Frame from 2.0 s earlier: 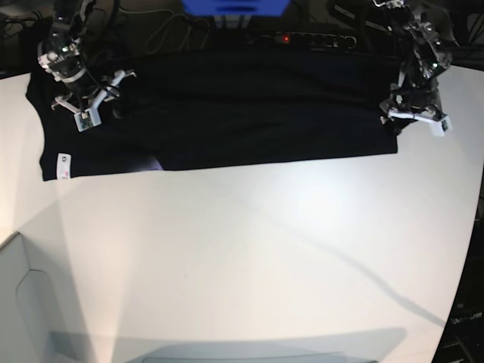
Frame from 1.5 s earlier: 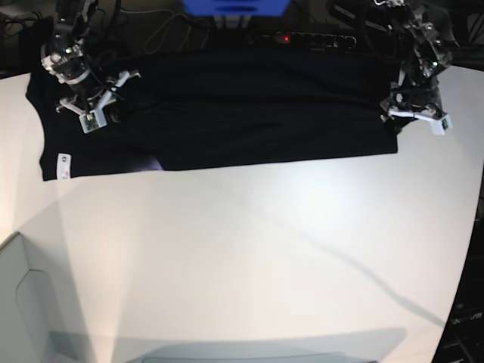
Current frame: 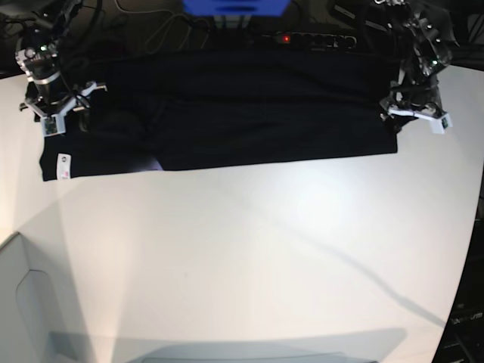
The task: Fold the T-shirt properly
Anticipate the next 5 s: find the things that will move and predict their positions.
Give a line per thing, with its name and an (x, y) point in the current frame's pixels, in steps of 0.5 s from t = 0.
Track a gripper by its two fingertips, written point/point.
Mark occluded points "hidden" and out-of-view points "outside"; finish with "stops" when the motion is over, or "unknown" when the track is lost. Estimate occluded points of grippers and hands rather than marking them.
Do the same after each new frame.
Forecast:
black T-shirt: (210, 110) (209, 112) (208, 112) (208, 112) (208, 112) (216, 119) (203, 124) (178, 126) (168, 126) (167, 126) (164, 126)
robot's left gripper: (409, 121)/(392, 131) (409, 120)/(392, 130) (406, 117)/(388, 129) (396, 107)/(378, 118) (380, 110)/(378, 112) (392, 134)/(389, 136) (344, 165)/(341, 166) (228, 167)/(224, 166) (195, 152)/(191, 150) (190, 171)/(186, 170) (170, 170)/(166, 168)
robot's right gripper: (87, 131)/(68, 136) (62, 145)/(43, 146) (89, 130)/(71, 133) (100, 131)/(82, 135) (101, 132)/(82, 135) (114, 137)/(96, 141) (119, 138)/(101, 141) stops

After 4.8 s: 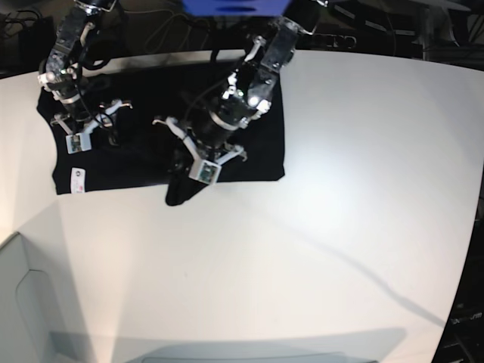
robot's left gripper: (181, 169)/(178, 168) (171, 169)/(167, 167) (195, 191)/(165, 178) (265, 175)/(239, 172) (170, 137)/(149, 115) (272, 188)/(245, 183) (223, 161)/(199, 151) (147, 128)/(128, 106) (245, 177)/(220, 163) (281, 172)/(257, 167) (286, 196)/(262, 192)
robot's right gripper: (119, 141)/(101, 145) (119, 141)/(101, 145) (119, 141)/(101, 145) (119, 143)/(101, 146) (114, 144)/(95, 147) (109, 145)/(91, 149) (109, 145)/(91, 149) (109, 146)/(91, 149) (108, 151)/(89, 154) (109, 171)/(87, 176) (109, 170)/(87, 174)

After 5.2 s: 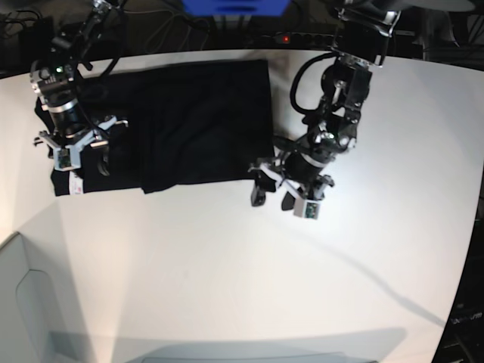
black T-shirt: (160, 126) (160, 126) (160, 126) (160, 126) (160, 126) (163, 125) (176, 125) (191, 127) (221, 129) (242, 133) (245, 133)
robot's left gripper: (284, 207)/(258, 203) (324, 205)/(297, 204) (362, 176)/(338, 180) (359, 169)/(334, 172) (358, 163)/(334, 168) (360, 163)/(336, 168) (345, 156)/(321, 159) (308, 158)/(284, 159) (307, 160)/(283, 162) (322, 159)/(299, 162) (353, 125)/(340, 128)
robot's right gripper: (108, 171)/(86, 175) (83, 164)/(62, 166) (61, 159)/(43, 158) (55, 154)/(36, 151) (60, 158)/(41, 155) (74, 151)/(56, 149) (86, 145)/(83, 145) (117, 171)/(113, 172) (256, 166)/(253, 169) (283, 147)/(280, 150) (283, 149)/(280, 152)

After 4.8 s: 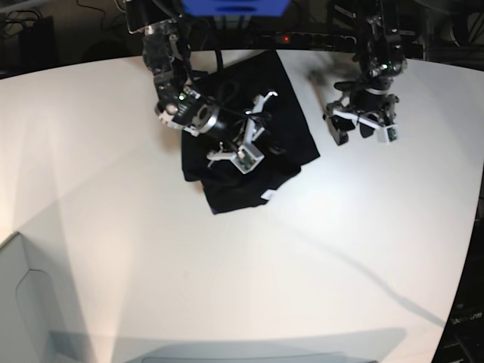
black T-shirt: (245, 133) (246, 133) (254, 134) (262, 132) (261, 131) (259, 130) stops
robot's left gripper: (359, 133)/(337, 139) (316, 125)/(316, 125) (304, 132)/(303, 132) (331, 120)/(331, 120) (350, 117)/(350, 117) (387, 115)/(387, 115) (387, 115)/(387, 115) (414, 119)/(414, 119) (426, 118)/(426, 118) (369, 114)/(361, 121) (324, 119)/(305, 129)
robot's right gripper: (282, 149)/(280, 152) (284, 149)/(281, 152) (304, 139)/(302, 142) (309, 137)/(307, 141) (320, 123)/(306, 145) (268, 162)/(248, 184) (260, 144)/(243, 164) (298, 59)/(289, 83) (292, 64)/(284, 91) (247, 129)/(230, 151) (245, 129)/(228, 152)

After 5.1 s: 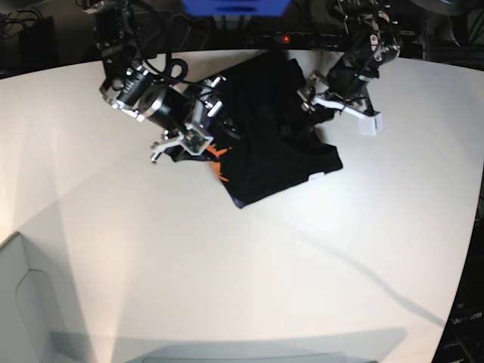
black T-shirt: (261, 127) (261, 127) (262, 132) (226, 145) (190, 158) (169, 166) (170, 165) stops
robot's left gripper: (319, 117)/(299, 126) (313, 110)/(294, 121) (301, 119)/(298, 120) (250, 167)/(246, 165) (201, 206)/(199, 202) (199, 225)/(181, 197) (256, 219)/(226, 207) (259, 141)/(232, 141) (247, 178)/(221, 179) (308, 212)/(278, 214) (245, 207)/(214, 206)
robot's right gripper: (239, 133)/(222, 155) (236, 134)/(218, 156) (207, 169)/(186, 187) (160, 198)/(135, 209) (138, 181)/(114, 190) (137, 177)/(113, 185) (136, 183)/(112, 190) (101, 223)/(79, 225) (107, 177)/(87, 180) (84, 182)/(61, 183) (90, 175)/(67, 176)

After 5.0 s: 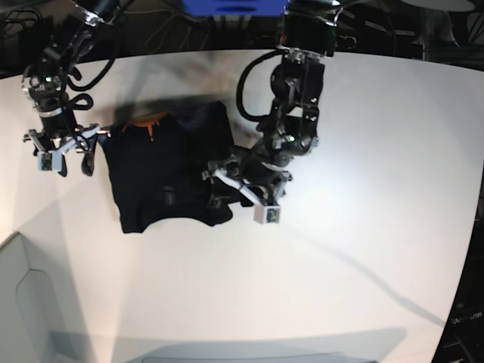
black T-shirt: (173, 166) (173, 166) (171, 167) (175, 172) (187, 173) (192, 173) (192, 175) (193, 175) (191, 169) stops
robot's left gripper: (245, 207)/(214, 206) (235, 201)/(206, 200) (214, 205)/(211, 204) (223, 229)/(221, 229) (248, 200)/(246, 201) stops
robot's right gripper: (90, 175)/(67, 176) (91, 168)/(69, 169) (91, 167)/(69, 168) (91, 169)/(69, 170) (106, 172)/(83, 174) (148, 176)/(134, 180) (132, 159)/(130, 160) (162, 183)/(161, 184) (201, 146)/(200, 147) (214, 149)/(213, 150) (222, 137)/(221, 137)

